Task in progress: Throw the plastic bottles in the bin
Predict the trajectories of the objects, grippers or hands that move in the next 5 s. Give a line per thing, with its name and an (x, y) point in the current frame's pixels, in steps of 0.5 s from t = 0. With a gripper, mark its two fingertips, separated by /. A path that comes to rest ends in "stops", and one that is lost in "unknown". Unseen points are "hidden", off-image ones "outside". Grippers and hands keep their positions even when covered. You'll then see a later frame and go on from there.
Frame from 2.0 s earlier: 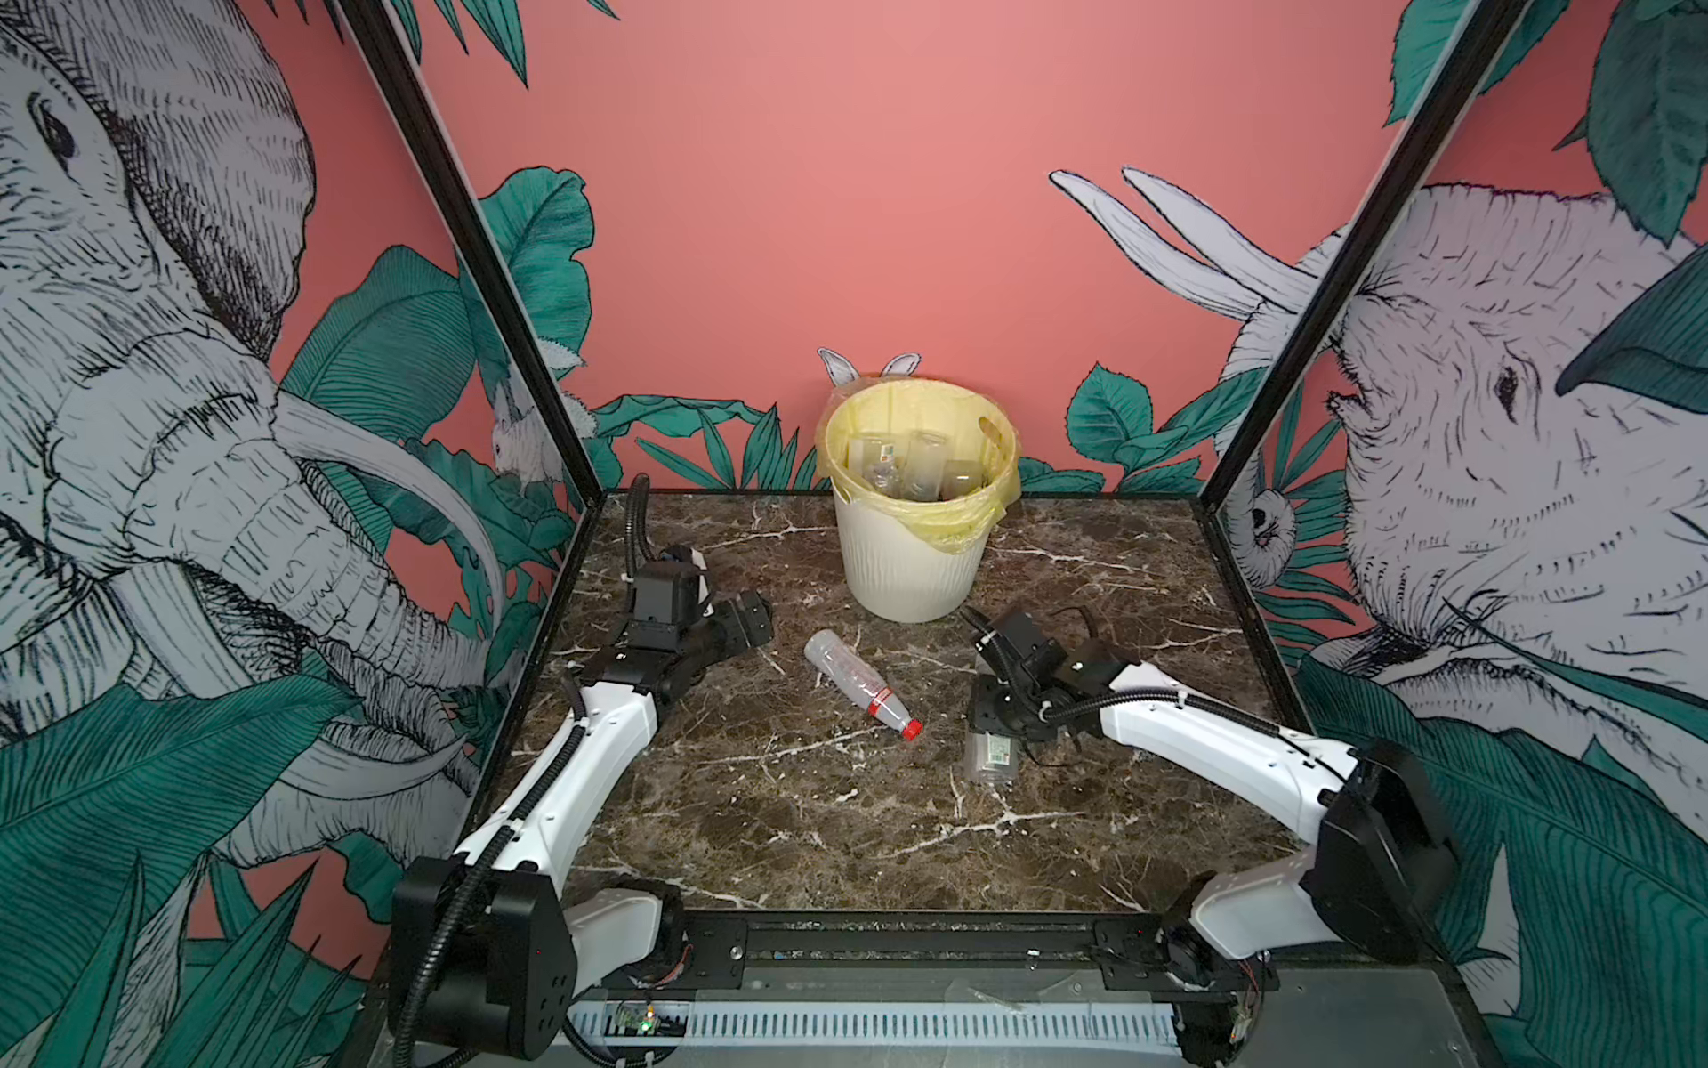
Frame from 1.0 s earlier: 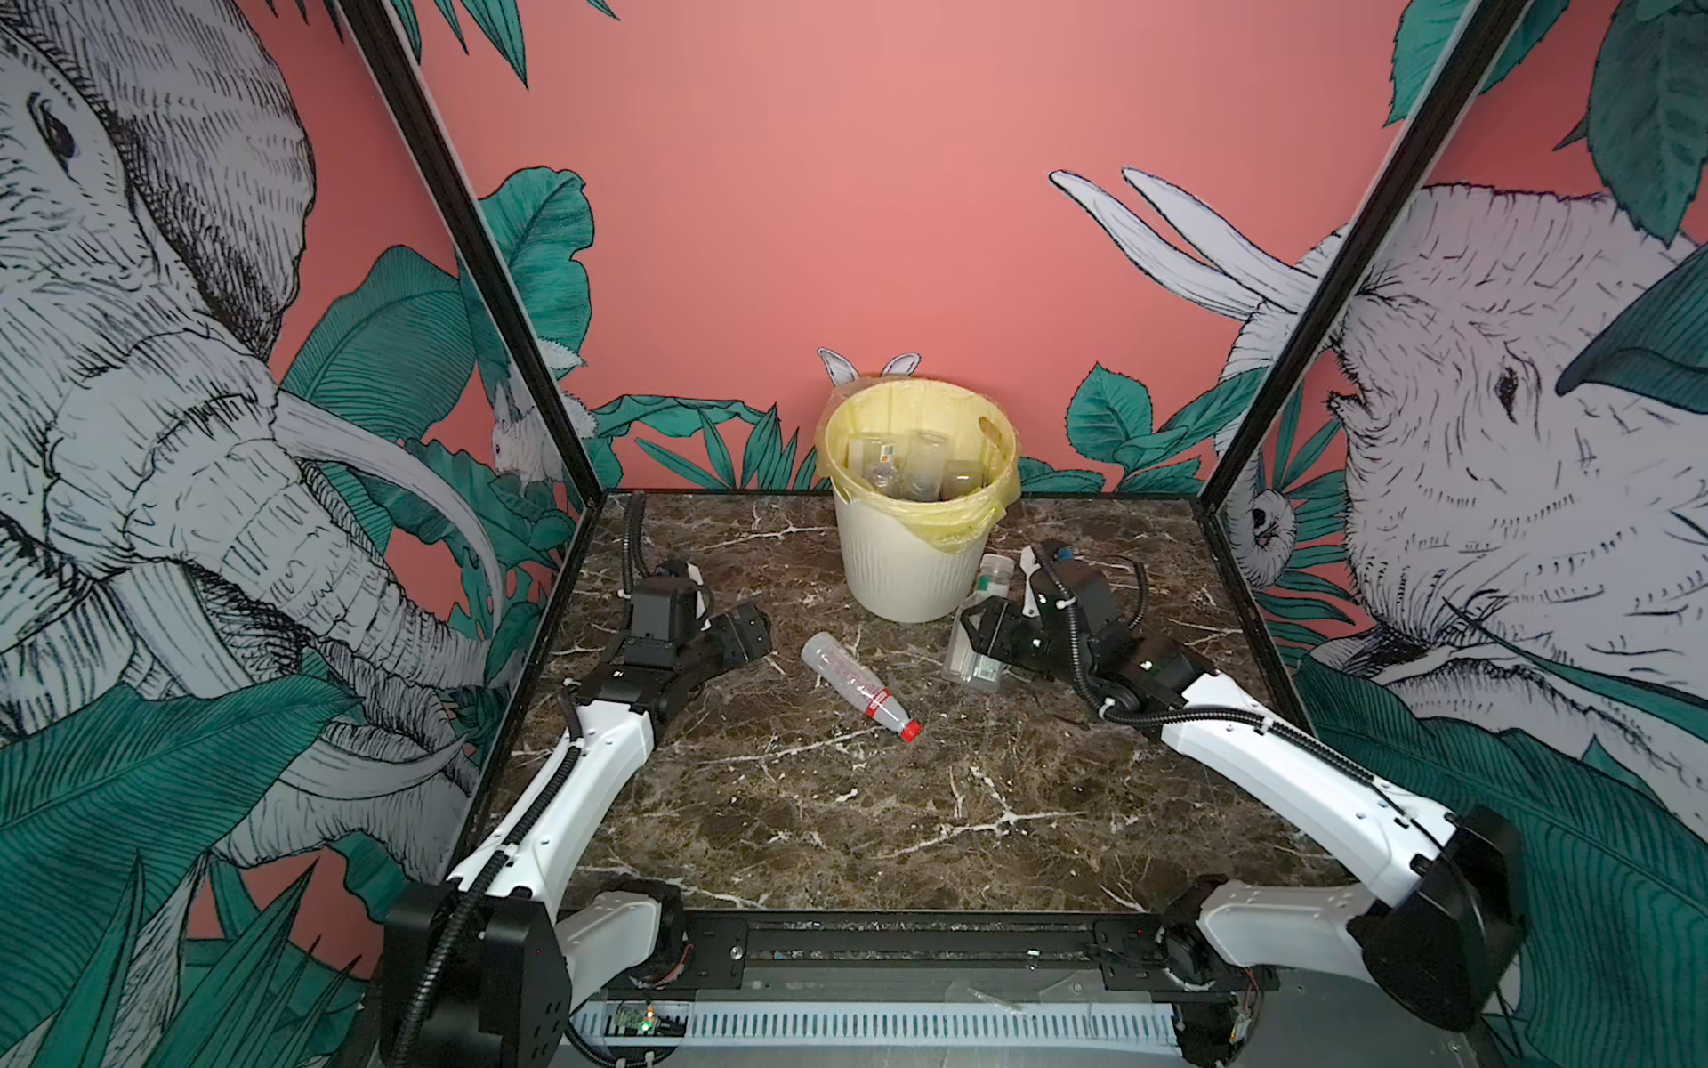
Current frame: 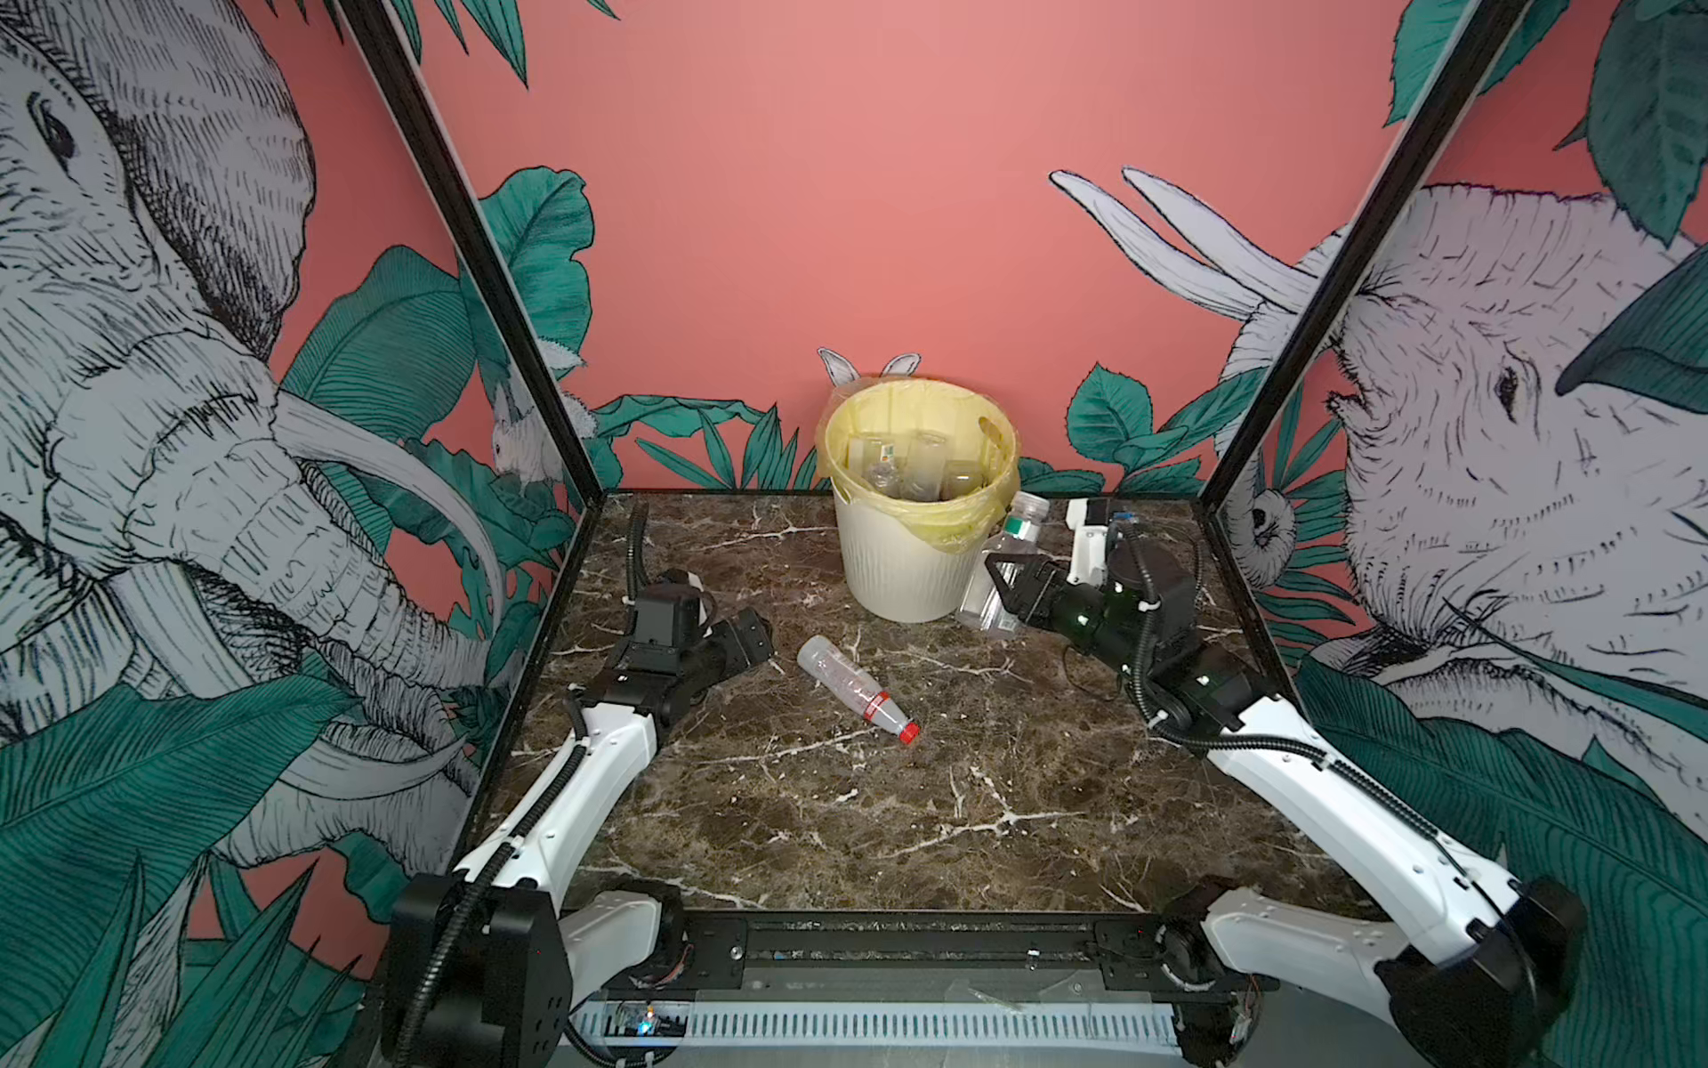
clear bottle with green label: (1003, 566) (983, 511) (921, 473) stops
left gripper: (771, 651)/(766, 622) (778, 656)/(770, 626) (784, 663)/(775, 633) (793, 666)/(780, 633) (805, 668)/(787, 633) (815, 671)/(798, 636) (826, 675)/(818, 642) (838, 685)/(850, 654) (849, 703)/(872, 669) (859, 712)/(885, 676) (862, 711)/(887, 678)
right gripper: (985, 561)/(1006, 555) (967, 497)/(983, 486) (927, 437)/(926, 405) (987, 554)/(991, 518) (1017, 622)/(1024, 585) (1017, 646)/(1021, 610) (1015, 664)/(1018, 630) stops

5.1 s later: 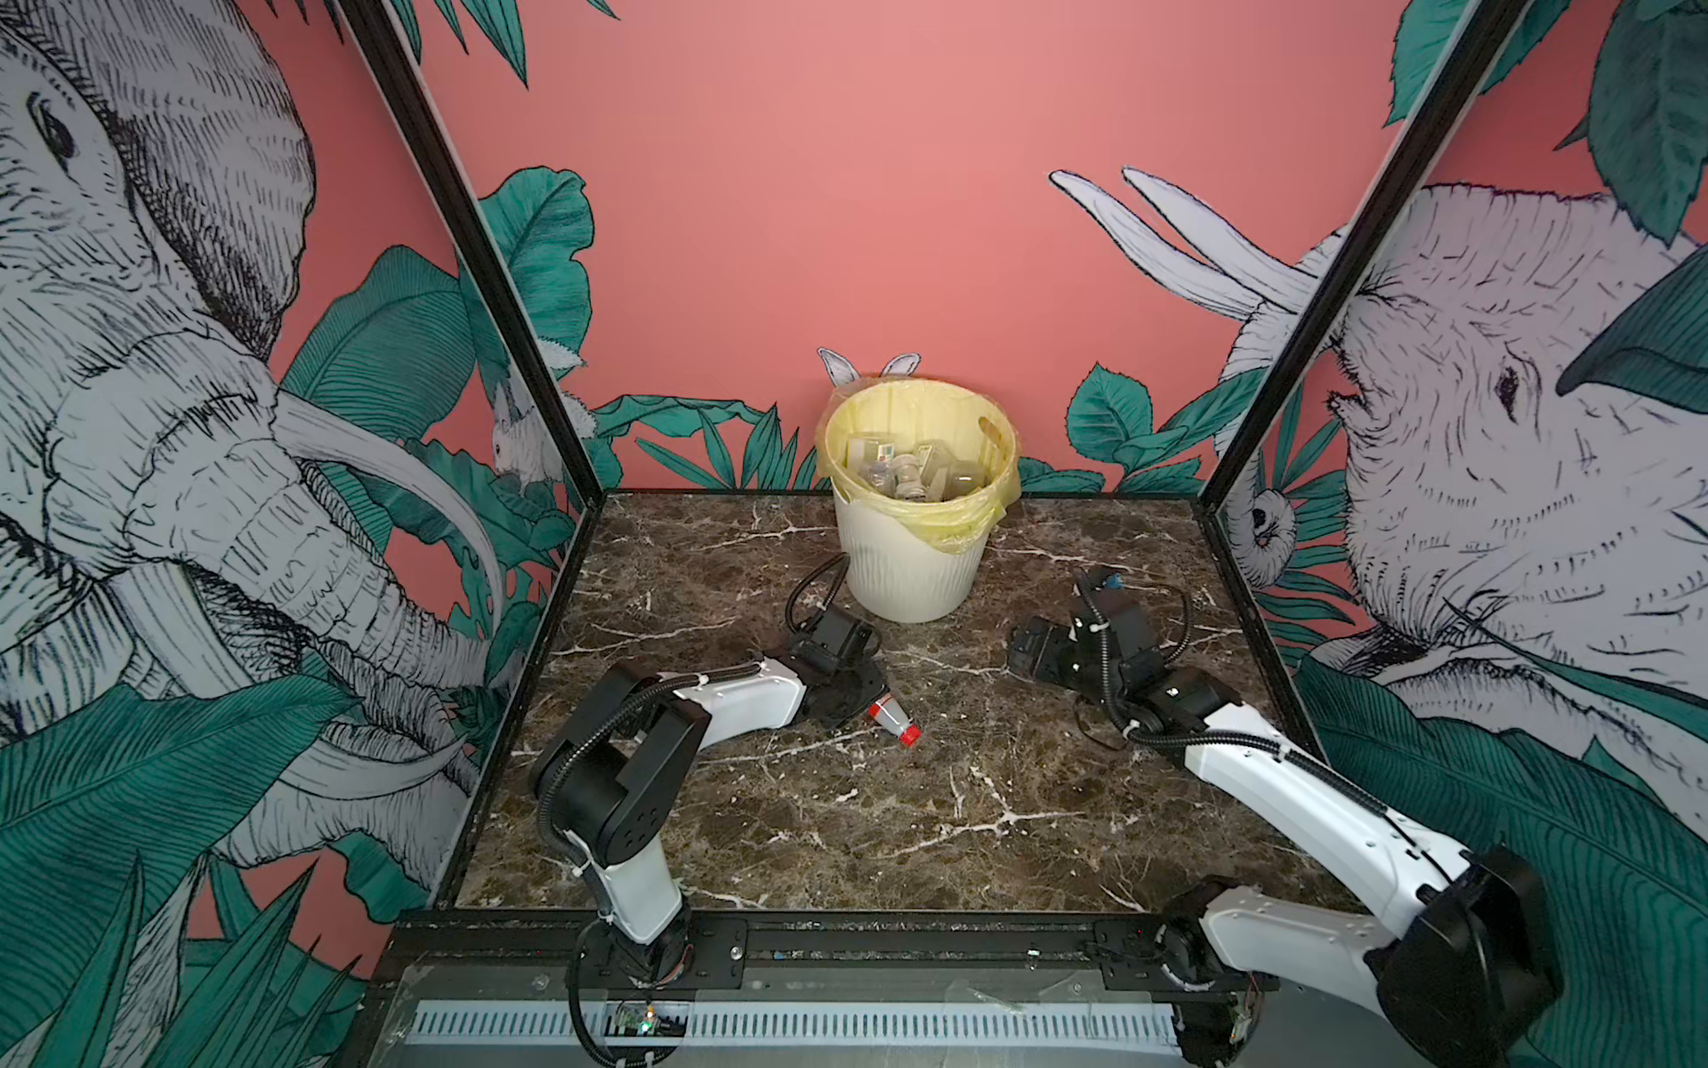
clear bottle with red cap: (865, 689) (858, 684) (847, 670) (825, 639) (803, 604) (786, 573) (821, 483) (941, 416) (923, 454) stops
left gripper: (862, 710)/(886, 678) (854, 704)/(878, 677) (845, 688)/(866, 665) (833, 654)/(845, 632) (818, 619)/(824, 598) (810, 576)/(797, 563) (844, 481)/(830, 468) (921, 378)/(919, 360) (850, 382)/(878, 354) (835, 404)/(859, 375) (797, 479)/(799, 448)

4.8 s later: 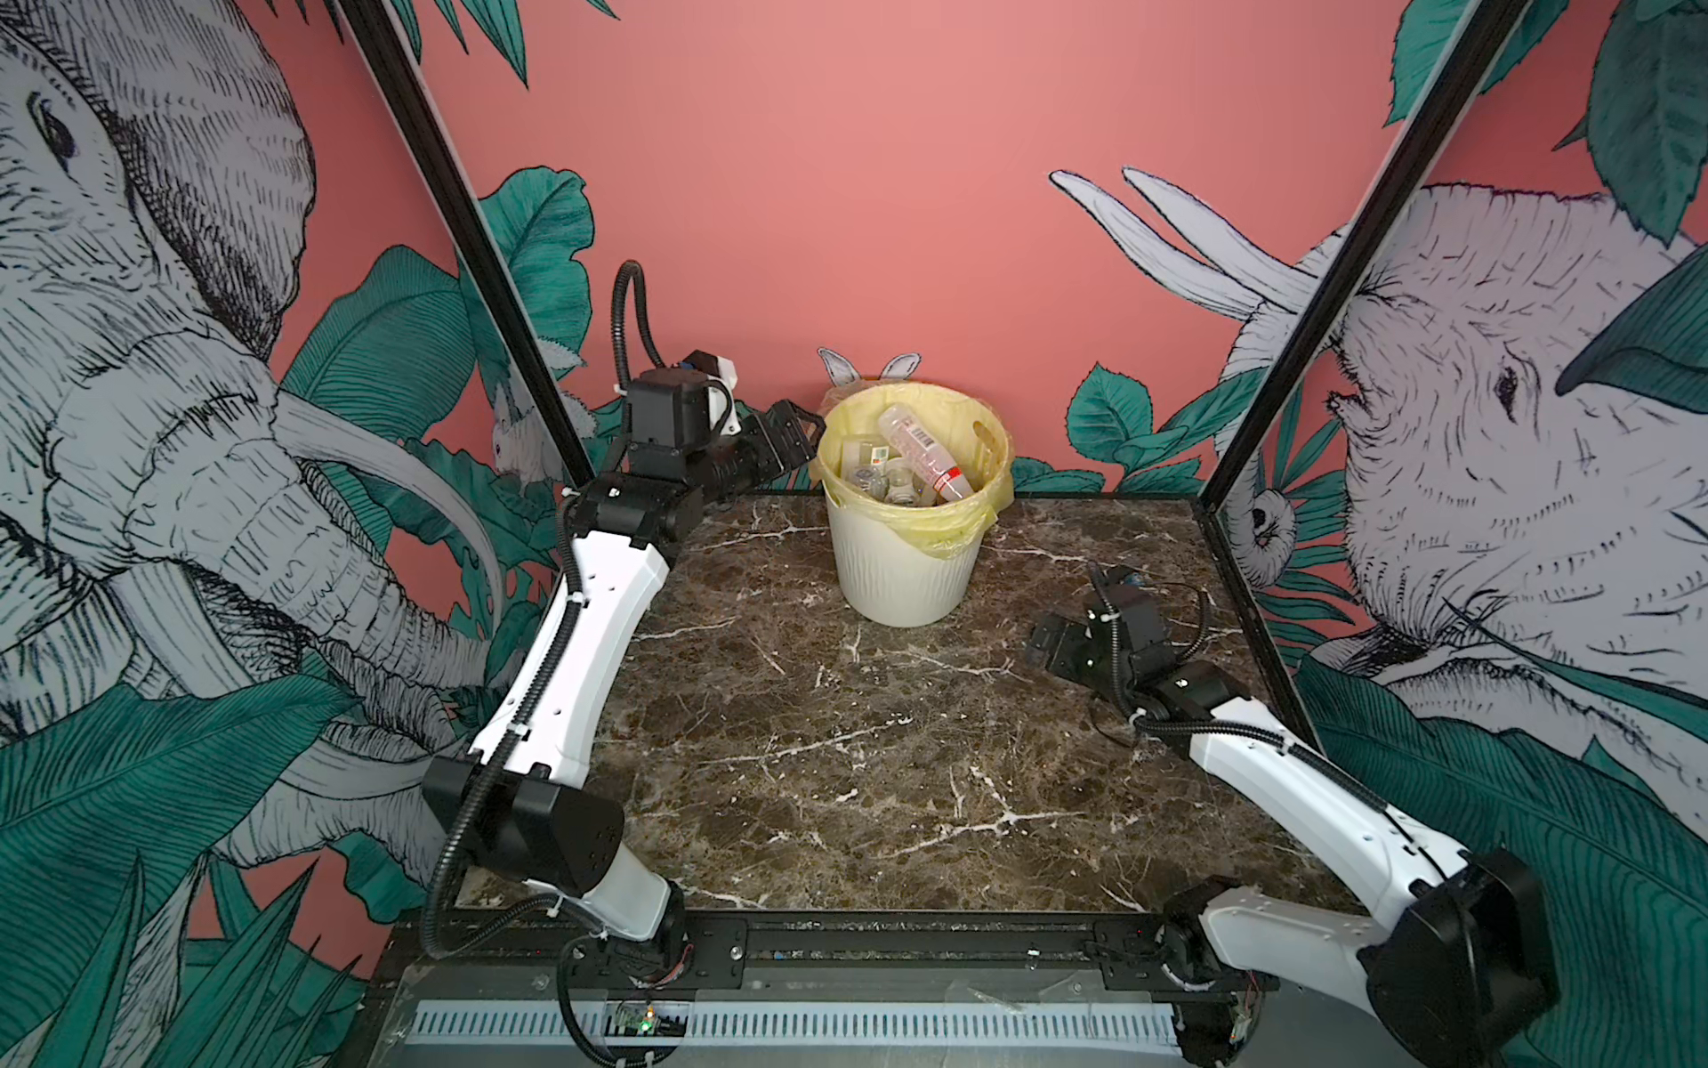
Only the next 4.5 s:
left gripper: (814, 449)/(822, 419) (763, 539)/(753, 505) (747, 598)/(741, 566) (731, 657)/(729, 627) (737, 669)/(734, 645) stops
right gripper: (1028, 654)/(1035, 622) (1054, 659)/(1062, 627) (1069, 674)/(1074, 643) (1084, 689)/(1086, 659) (1088, 692)/(1090, 663) (1092, 694)/(1094, 667) (1093, 679)/(1097, 654) stops

